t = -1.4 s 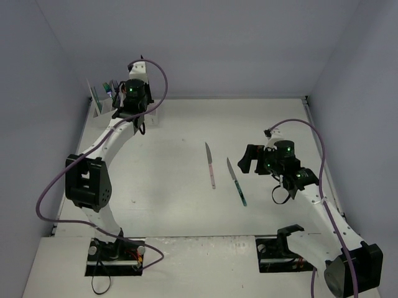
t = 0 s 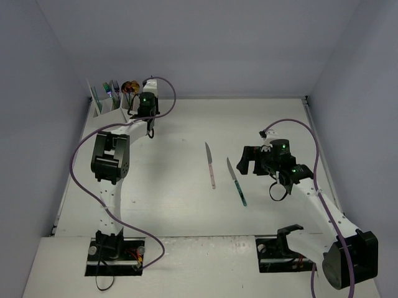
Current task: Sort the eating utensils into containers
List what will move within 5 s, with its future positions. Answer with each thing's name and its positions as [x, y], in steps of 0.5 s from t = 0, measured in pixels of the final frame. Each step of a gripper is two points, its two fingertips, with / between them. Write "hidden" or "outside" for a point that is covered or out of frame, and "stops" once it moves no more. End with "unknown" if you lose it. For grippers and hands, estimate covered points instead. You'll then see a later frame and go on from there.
pink-handled knife: [210, 165] [210, 165] [210, 165] [210, 165] [210, 165] [210, 165] [208, 164] hidden [156, 88] [154, 91] [153, 97]
robot's left gripper: [150, 105]/[152, 105] [150, 107]/[153, 107] [148, 106]/[155, 106] [155, 102]/[171, 100] [194, 154]/[209, 154] [201, 170]/[214, 170] [205, 169]/[207, 169] [192, 162]/[194, 163] [155, 106]/[158, 106] [152, 96]/[154, 97] [149, 103]/[153, 103]
robot's right gripper: [237, 166]/[258, 165] [237, 166]/[258, 165] [237, 166]/[258, 165] [239, 165]/[259, 164] [243, 160]/[265, 160] [245, 162]/[267, 162] [246, 162]/[268, 162] [245, 163]/[267, 163] [243, 162]/[265, 163] [240, 162]/[261, 163] [239, 165]/[260, 165]

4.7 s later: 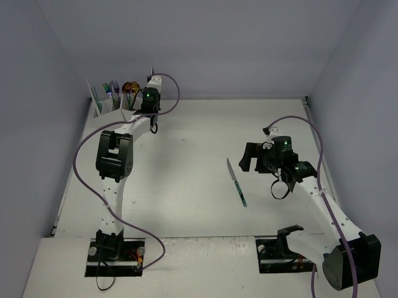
green-handled knife: [236, 181] [236, 181] [236, 181] [234, 182] [221, 181] [195, 174] [191, 171] [183, 159] [153, 110] [146, 91] [147, 93]
robot's left gripper: [150, 100]/[152, 100] [149, 105]/[156, 106] [139, 91]/[158, 90] [145, 138]/[164, 135] [152, 165]/[170, 162] [170, 167]/[186, 166] [185, 162]/[188, 161] [186, 158]/[187, 158] [151, 108]/[153, 108] [144, 82]/[145, 81] [148, 95]/[149, 95]
robot's right gripper: [240, 163]/[261, 163] [239, 167]/[259, 168] [231, 180]/[251, 179] [229, 189]/[240, 188] [225, 191]/[227, 190] [197, 180]/[199, 178] [192, 181]/[194, 179] [187, 183]/[200, 171] [198, 177]/[217, 165] [206, 174]/[224, 164] [206, 177]/[225, 167]

